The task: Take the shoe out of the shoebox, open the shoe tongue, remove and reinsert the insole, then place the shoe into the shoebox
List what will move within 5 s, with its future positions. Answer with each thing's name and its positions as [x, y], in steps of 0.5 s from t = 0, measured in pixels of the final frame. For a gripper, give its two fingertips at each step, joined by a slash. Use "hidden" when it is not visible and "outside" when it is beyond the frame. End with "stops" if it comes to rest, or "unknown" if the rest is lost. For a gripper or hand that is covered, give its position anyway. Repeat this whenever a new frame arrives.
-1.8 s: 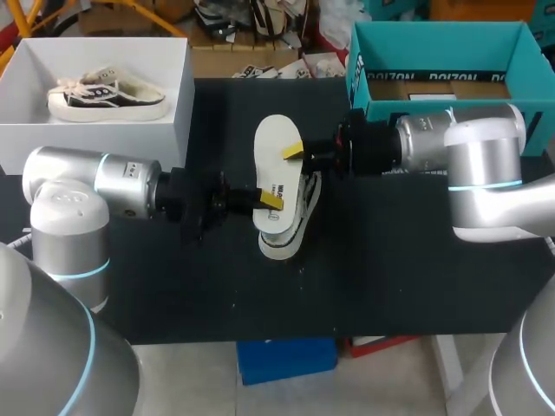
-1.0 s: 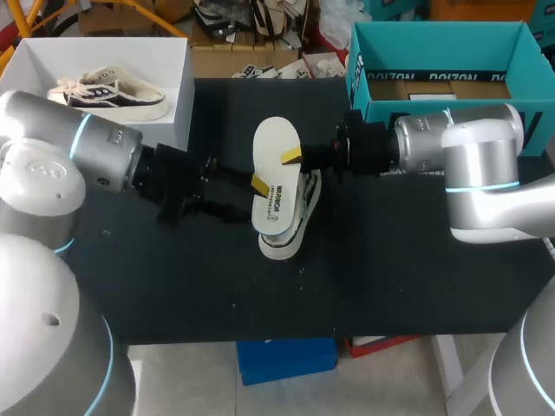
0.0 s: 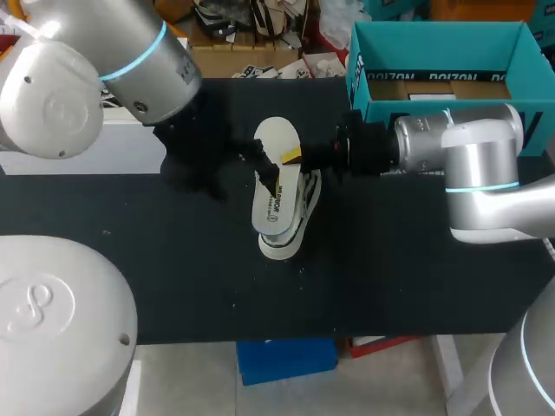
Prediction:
robot's left gripper: [276, 194]/[230, 200] [291, 196]/[239, 193] [296, 194]/[244, 187] [298, 161]/[247, 152] [300, 128]/[252, 124] [297, 109]/[251, 107] [304, 117]/[256, 115] [300, 159]/[248, 156] [305, 187]/[251, 186] [280, 184]/[231, 194] [259, 184]/[220, 200]

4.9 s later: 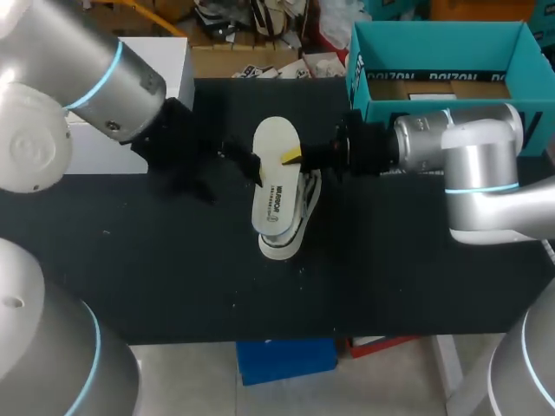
white insole: [276, 176] [276, 176] [276, 176] [276, 176] [276, 176] [276, 176] [276, 176] [272, 183] [244, 216] [218, 248] [214, 263]
robot's left gripper: [262, 184]/[221, 199] [247, 181]/[218, 209] [240, 175]/[230, 210] [235, 173]/[237, 204] [254, 174]/[256, 189] [270, 172]/[271, 184] [278, 172]/[279, 175] [275, 180]/[275, 182] [252, 210]/[251, 212] [224, 244]/[223, 247] [220, 262]/[218, 265]
robot's right gripper: [280, 161]/[280, 162] [280, 161]/[280, 162] [280, 161]/[280, 162] [280, 161]/[280, 162] [280, 161]/[280, 162] [280, 161]/[280, 162] [280, 161]/[280, 162] [283, 150]/[286, 163] [302, 150]/[315, 183] [319, 170]/[339, 205] [334, 180]/[355, 215]

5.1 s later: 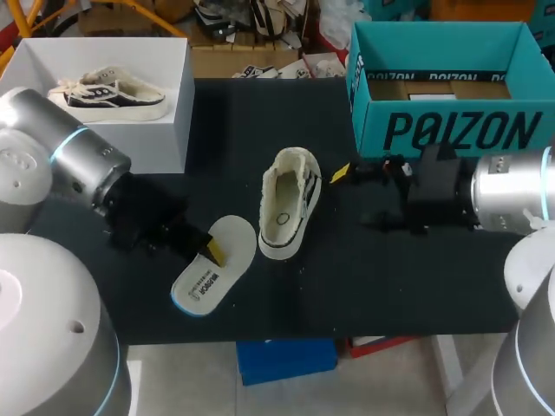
white insole: [214, 265] [235, 252] [256, 239] [267, 228] [273, 220] [278, 214] [280, 210] [277, 213] [274, 218] [274, 218] [278, 214]
robot's left gripper: [222, 262]/[220, 265] [241, 252]/[239, 254] [262, 240]/[260, 242] [271, 226]/[268, 227] [280, 217]/[278, 219] [284, 214]/[282, 216] [286, 209]/[284, 211] [292, 205]/[279, 215] [278, 219]/[263, 230] [262, 233]/[258, 235] [269, 228]/[267, 230]

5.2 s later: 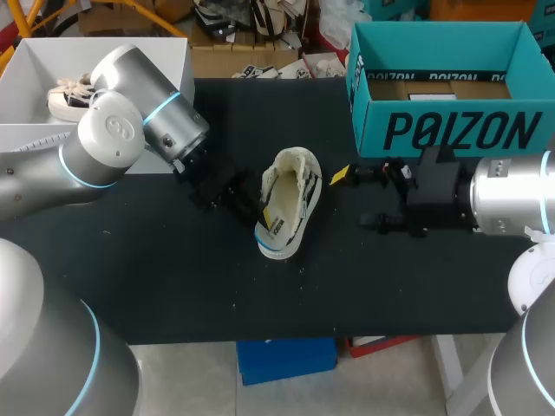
white insole: [279, 212] [282, 206] [284, 203] stops
robot's left gripper: [270, 228]/[268, 230] [276, 219]/[273, 220] [281, 211]/[278, 213] [288, 208]/[281, 213] [285, 209]/[273, 218] [282, 218]/[280, 220] [288, 220]/[279, 225] [279, 202]/[261, 211] [266, 221]/[266, 221] [274, 225]/[274, 225] [277, 231]/[277, 231]

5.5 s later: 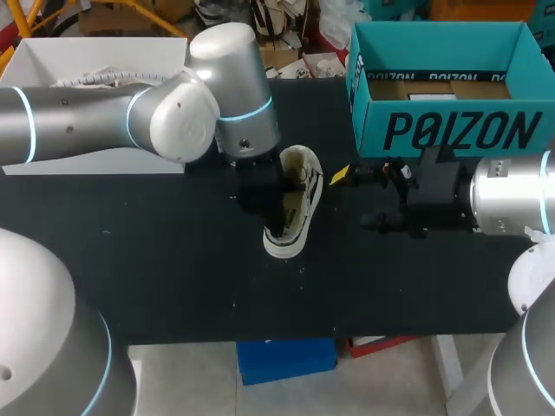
robot's left gripper: [282, 235]/[282, 235] [285, 218]/[285, 218] [251, 185]/[236, 194] [252, 176]/[213, 201] [237, 147]/[211, 179] [224, 137]/[214, 170] [225, 137]/[222, 153] [249, 130]/[249, 130] [270, 131]/[270, 131] [282, 143]/[282, 143] [289, 159]/[289, 159]

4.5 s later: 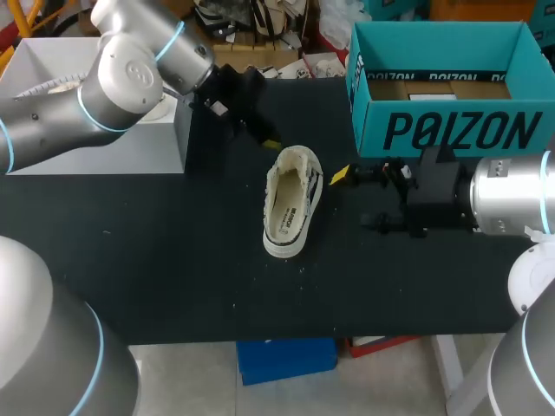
robot's left gripper: [282, 143]/[282, 143] [289, 159]/[289, 159] [272, 179]/[272, 179] [275, 148]/[275, 148] [289, 168]/[289, 168] [282, 178]/[282, 178] [245, 167]/[243, 172] [221, 152]/[206, 179] [204, 165]/[186, 196] stops
robot's right gripper: [334, 183]/[355, 218] [334, 183]/[355, 218] [334, 183]/[355, 218] [334, 183]/[355, 218] [334, 183]/[355, 218] [334, 183]/[355, 218] [334, 183]/[355, 218] [334, 183]/[355, 218] [334, 183]/[355, 218] [340, 181]/[366, 213] [321, 164]/[360, 186]

